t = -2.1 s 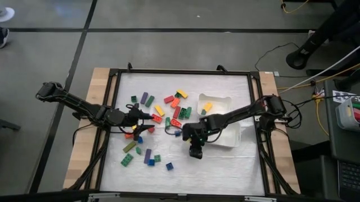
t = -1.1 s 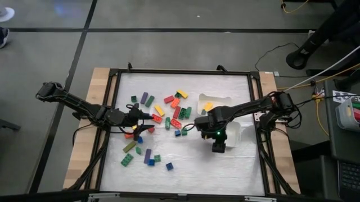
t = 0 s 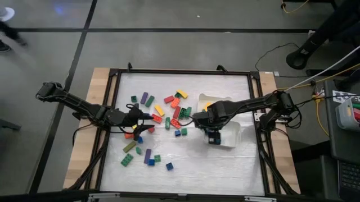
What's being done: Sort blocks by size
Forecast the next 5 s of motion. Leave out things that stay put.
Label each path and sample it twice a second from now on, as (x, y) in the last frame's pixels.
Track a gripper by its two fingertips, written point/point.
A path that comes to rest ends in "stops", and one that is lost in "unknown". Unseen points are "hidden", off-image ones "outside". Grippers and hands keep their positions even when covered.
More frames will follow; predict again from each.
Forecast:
robot's right gripper: (211, 136)/(212, 127) (187, 135)/(185, 126) (185, 135)/(183, 127) (184, 134)/(184, 128) (185, 135)/(184, 130) (192, 133)/(191, 128) (207, 140)/(206, 134) (214, 137)/(213, 132) (222, 135)/(221, 130) (223, 134)/(222, 126) (223, 134)/(222, 125)

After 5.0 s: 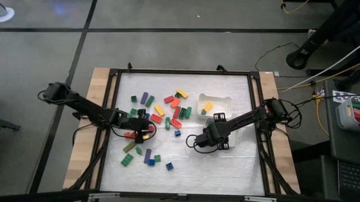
small dark red block: (151, 129) (151, 129) (151, 129) (151, 128) (154, 129) (162, 133) (162, 136) (163, 138) (164, 139) (166, 140) hidden
robot's left gripper: (154, 125)/(153, 132) (153, 127)/(151, 134) (152, 125)/(150, 132) (153, 125)/(151, 131) (155, 127)/(155, 131) (164, 133)/(163, 137) (164, 138)/(162, 142) (164, 139)/(162, 143) (166, 138)/(163, 142) (167, 135)/(164, 142) (167, 135)/(163, 143)
robot's right gripper: (223, 134)/(222, 125) (221, 135)/(220, 126) (220, 135)/(220, 126) (222, 138)/(221, 129) (211, 138)/(210, 128) (178, 146)/(174, 137) (167, 144)/(164, 135) (164, 145)/(160, 136) (164, 144)/(161, 136) (164, 143)/(162, 138) (188, 139)/(186, 134)

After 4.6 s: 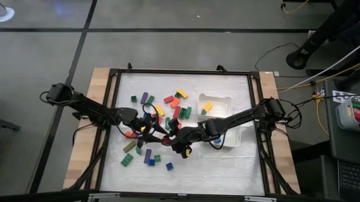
robot's left gripper: (167, 135)/(164, 142) (167, 135)/(163, 143) (163, 141)/(158, 148) (152, 147)/(148, 154) (132, 145)/(136, 150) (132, 145)/(139, 147) (135, 148)/(142, 149) (135, 148)/(142, 149) (135, 151)/(141, 152) (139, 151)/(140, 152) (164, 140)/(165, 141)
robot's right gripper: (167, 143)/(164, 137) (196, 137)/(194, 132) (220, 134)/(219, 128) (222, 135)/(222, 129) (221, 136)/(222, 128) stops

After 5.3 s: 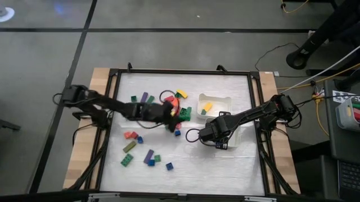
long green block: (183, 118) (198, 105) (212, 109) (219, 112) stops
small blue block: (139, 140) (139, 140) (139, 140) (139, 140) hidden hidden hidden hidden hidden hidden (166, 141)
robot's left gripper: (184, 118)/(185, 119) (200, 105)/(200, 106) (207, 105)/(208, 109) (189, 107)/(190, 113) (139, 135)/(141, 141) (137, 136)/(139, 142) (139, 135)/(141, 142) (140, 135)/(141, 142) (140, 136)/(141, 142) (146, 140)/(147, 144) (172, 138)/(173, 142)
robot's right gripper: (223, 136)/(223, 127) (222, 137)/(223, 127) (222, 137)/(223, 128) (219, 137)/(220, 128) (218, 137)/(219, 128) (217, 138)/(218, 129) (217, 138)/(218, 129) (217, 138)/(218, 129) (217, 138)/(218, 129) (215, 133)/(217, 124) (203, 138)/(203, 128)

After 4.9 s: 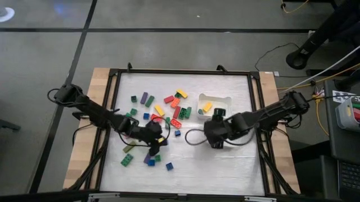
small blue block: (164, 143) (177, 136) (180, 133) (180, 132) (180, 132) hidden hidden hidden hidden hidden hidden
robot's left gripper: (166, 139)/(167, 143) (181, 133)/(181, 137) (182, 131)/(180, 135) (182, 130)/(180, 134) (182, 130)/(180, 135) (180, 135)/(178, 143) (175, 135)/(175, 142) (151, 127)/(153, 134) (133, 131)/(136, 137) stops
robot's right gripper: (209, 133)/(209, 124) (188, 139)/(188, 128) (181, 138)/(181, 127) (178, 136)/(178, 125) (178, 133)/(178, 129) (192, 131)/(192, 127) (215, 133)/(215, 129) (215, 134)/(215, 129) (216, 135)/(216, 130) (217, 134)/(217, 130) (222, 133)/(222, 129)

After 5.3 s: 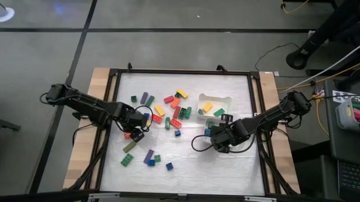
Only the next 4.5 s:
robot's left gripper: (133, 131)/(137, 136) (132, 131)/(137, 136) (132, 130)/(137, 135) (132, 131)/(137, 136) (133, 132)/(138, 136) (139, 135)/(142, 137) (173, 133)/(174, 135) (179, 125)/(178, 128) stops
robot's right gripper: (218, 135)/(218, 131) (216, 135)/(217, 128) (214, 137)/(216, 128) (214, 137)/(215, 129) (214, 137)/(215, 129) (209, 139)/(210, 130) (189, 138)/(189, 129) (178, 134)/(178, 124) (176, 130)/(176, 120) (176, 129)/(176, 123)

